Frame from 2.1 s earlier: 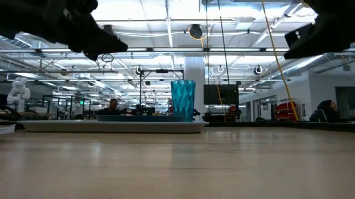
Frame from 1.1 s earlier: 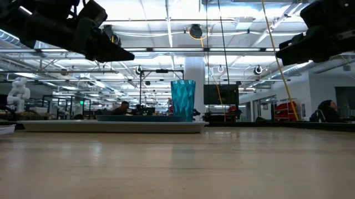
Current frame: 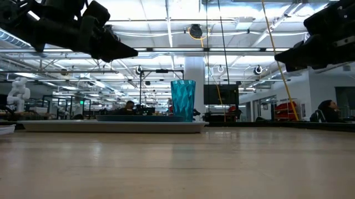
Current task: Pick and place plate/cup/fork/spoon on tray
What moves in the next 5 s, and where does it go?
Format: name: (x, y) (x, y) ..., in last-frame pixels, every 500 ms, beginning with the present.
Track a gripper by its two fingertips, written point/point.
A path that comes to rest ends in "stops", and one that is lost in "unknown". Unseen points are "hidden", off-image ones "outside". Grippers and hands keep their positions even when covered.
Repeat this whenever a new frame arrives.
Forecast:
robot's left gripper: (138, 52)/(138, 52) (138, 51)/(138, 51) (139, 44)/(139, 44) (139, 45)/(139, 45) (124, 36)/(124, 36) (117, 38)/(116, 38) (107, 55)/(107, 55) (103, 53)/(103, 53) (97, 52)/(97, 52) (89, 44)/(89, 44) (80, 41)/(80, 41)
robot's right gripper: (277, 55)/(277, 55) (282, 46)/(282, 46) (281, 49)/(281, 49) (278, 54)/(278, 54) (277, 50)/(277, 50) stops

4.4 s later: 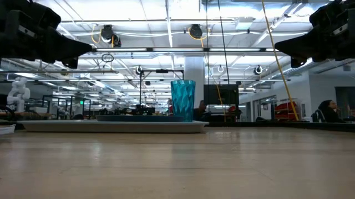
robot's left gripper: (90, 47)/(90, 47) (81, 39)/(81, 39) (80, 43)/(80, 43) (81, 46)/(80, 46) stops

